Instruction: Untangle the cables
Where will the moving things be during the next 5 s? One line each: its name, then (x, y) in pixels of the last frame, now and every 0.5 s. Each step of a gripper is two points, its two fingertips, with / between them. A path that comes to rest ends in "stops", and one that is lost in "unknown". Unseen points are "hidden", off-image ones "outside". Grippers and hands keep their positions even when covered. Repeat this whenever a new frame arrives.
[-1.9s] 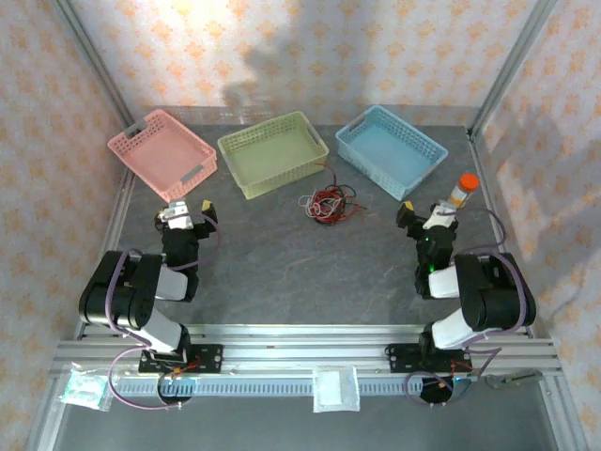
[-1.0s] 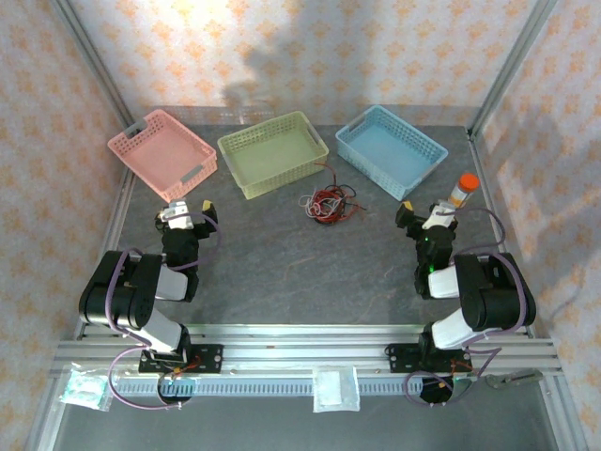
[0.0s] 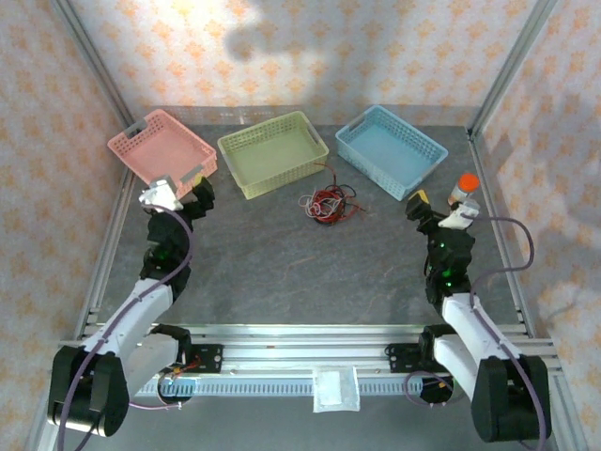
short red cable: (332, 192) (332, 192) (332, 192) (332, 192) (332, 192) (333, 204) (334, 225) (336, 246) (337, 255) stops
coiled red cable: (332, 207) (332, 207) (332, 207) (332, 207) (332, 207) (334, 219) (337, 241) (340, 262) (342, 271) stops
white cable: (318, 205) (318, 205) (318, 205) (318, 205) (318, 205) (320, 218) (322, 240) (325, 262) (326, 271) stops
black cable: (335, 202) (335, 202) (335, 202) (335, 202) (335, 202) (337, 214) (341, 235) (344, 255) (346, 263) stops
robot's left gripper: (162, 187)/(197, 176) (180, 191)/(210, 174) (230, 193)/(261, 183) (256, 188)/(286, 181) (237, 188)/(266, 178) (220, 193)/(249, 181) (220, 194)/(249, 183) (231, 187)/(261, 179) (252, 157)/(284, 157) (255, 156)/(284, 161) (260, 168)/(288, 173)
robot's right gripper: (422, 192)/(453, 204) (430, 177)/(453, 200) (382, 179)/(408, 192) (366, 169)/(393, 175) (331, 171)/(350, 172) (314, 189)/(327, 190) (321, 209)/(333, 209) (329, 247)/(343, 246) (349, 183)/(374, 185) (379, 169)/(406, 174) (374, 173)/(399, 178)

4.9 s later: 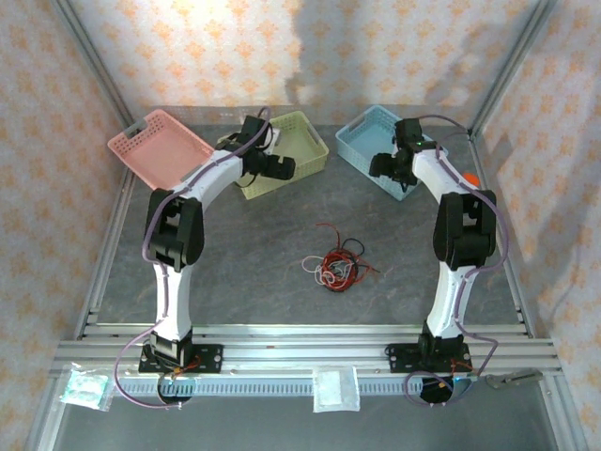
pink basket: (162, 155) (162, 155) (162, 155) (162, 155) (162, 155) (162, 155) (162, 155) (176, 160) (199, 167) (212, 172) (212, 172)
green basket: (273, 154) (273, 154) (282, 162) (285, 166) (285, 166) (285, 166) (285, 166) (290, 169) (298, 173) (303, 176) (303, 176)
robot's left gripper: (259, 165)/(288, 170) (268, 176)/(293, 180) (298, 180)/(319, 181) (281, 156)/(309, 155) (177, 141)/(205, 126) (188, 144)/(210, 130) (196, 152)/(213, 141) (215, 160)/(228, 156) (245, 188)/(257, 186) (234, 169)/(264, 165) (239, 177)/(267, 174)
robot's right gripper: (376, 172)/(401, 177) (363, 178)/(386, 182) (354, 180)/(372, 184) (345, 173)/(373, 177) (334, 166)/(365, 170) (350, 166)/(382, 173) (357, 175)/(385, 181) (358, 176)/(384, 182) (357, 177)/(383, 183) (351, 170)/(381, 177) (347, 169)/(377, 173)

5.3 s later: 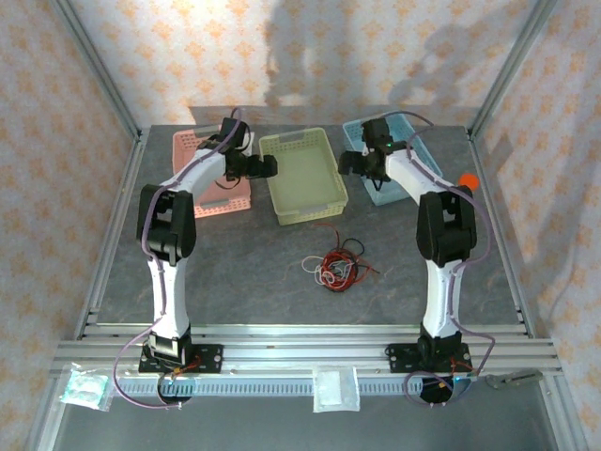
pink basket: (212, 172) (220, 175) (227, 181) (222, 190) (225, 186) (228, 187) (230, 188) (233, 180) (236, 172) (239, 163) (238, 163)
green basket: (303, 176) (302, 177) (300, 181) (297, 187) (300, 187) (303, 187) (304, 188) (306, 182) (307, 175) (309, 169) (309, 169)
blue basket: (391, 157) (388, 159) (383, 164) (377, 168) (376, 169) (375, 170) (373, 176) (375, 172) (377, 168) stops
robot's left gripper: (244, 174)/(272, 171) (260, 183)/(285, 182) (265, 195)/(287, 196) (259, 203)/(283, 203) (260, 198)/(285, 197) (266, 201)/(290, 201) (269, 208)/(286, 208) (272, 193)/(282, 195) (272, 182)/(285, 185) (253, 171)/(284, 173) (257, 219)/(288, 216)
robot's right gripper: (345, 169)/(374, 173) (340, 172)/(365, 176) (336, 180)/(357, 183) (331, 187)/(352, 189) (332, 181)/(360, 185) (327, 195)/(350, 197) (331, 203)/(345, 204) (339, 193)/(345, 194) (339, 184)/(348, 186) (338, 176)/(361, 179) (323, 236)/(349, 231)

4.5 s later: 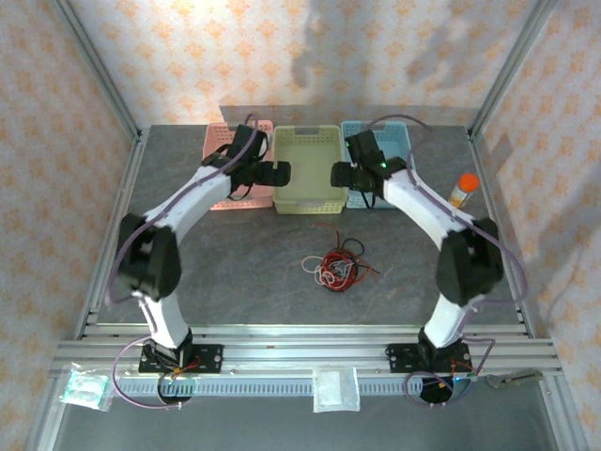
short red cable: (337, 255) (337, 255) (337, 255) (337, 255) (337, 252) (336, 250) (337, 248) (337, 245) (338, 240) (339, 224) (345, 205)
coiled red cable: (342, 271) (342, 271) (342, 271) (342, 271) (341, 268) (340, 265) (339, 265) (339, 264) (339, 261) (337, 258) (335, 257)
black cable: (346, 263) (346, 263) (346, 263) (346, 263) (344, 261) (343, 260) (342, 259) (342, 259) (341, 255) (339, 251) (337, 250)
robot's left gripper: (252, 171)/(284, 173) (257, 220)/(288, 217) (253, 221)/(279, 211) (251, 224)/(274, 214) (258, 224)/(284, 218) (287, 236)/(312, 237) (308, 231)/(331, 238) (320, 239)/(338, 245) (323, 241)/(337, 246) (318, 249)/(332, 253) (316, 253)/(330, 258)
robot's right gripper: (338, 177)/(361, 179) (323, 236)/(349, 231) (321, 227)/(341, 218) (320, 224)/(333, 216) (328, 210)/(328, 210) (336, 205)/(336, 205) (342, 210)/(342, 210) (342, 206)/(342, 206) (342, 203)/(342, 203) (350, 176)/(350, 176) (364, 151)/(364, 151)

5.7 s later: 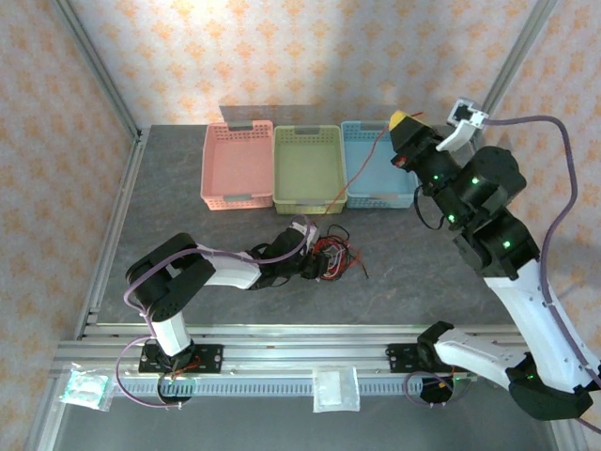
short red cable: (358, 178) (376, 169) (394, 160) (391, 157) (383, 149) (379, 140) (378, 153) (375, 165) (370, 169) stops
robot's left gripper: (313, 257)/(326, 262) (311, 257)/(325, 262) (307, 257)/(322, 261) (302, 246)/(324, 252) (288, 214)/(316, 218) (285, 196)/(313, 197) (293, 191)/(321, 192) (291, 199)/(318, 201) (287, 204)/(314, 205) (290, 210)/(316, 211) (291, 193)/(315, 191)
robot's right gripper: (397, 115)/(397, 115) (422, 96)/(422, 96) (438, 75)/(438, 75) (433, 74)/(433, 74) (414, 58)/(414, 58) (421, 41)/(421, 41) (411, 70)/(411, 70) (390, 119)/(390, 119) (370, 128)/(383, 130) (374, 132)/(388, 133) (362, 140)/(373, 141)

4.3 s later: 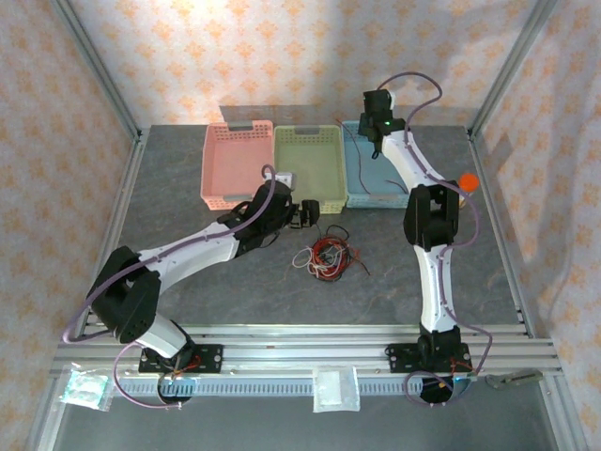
robot's left gripper: (286, 205)/(314, 206) (297, 208)/(322, 209) (278, 180)/(298, 173) (271, 176)/(287, 166) (271, 177)/(286, 167) (279, 187)/(297, 178) (282, 188)/(299, 180) (284, 197)/(305, 191) (292, 206)/(318, 205) (290, 243)/(316, 245) (269, 253)/(290, 247)
robot's right gripper: (369, 124)/(387, 127) (367, 132)/(380, 133) (358, 151)/(368, 152) (355, 157)/(364, 158) (358, 158)/(359, 158) (363, 161)/(363, 161) (374, 163)/(374, 163) (373, 168)/(383, 170) (371, 154)/(384, 156) (341, 197)/(352, 197) (316, 227)/(328, 226)

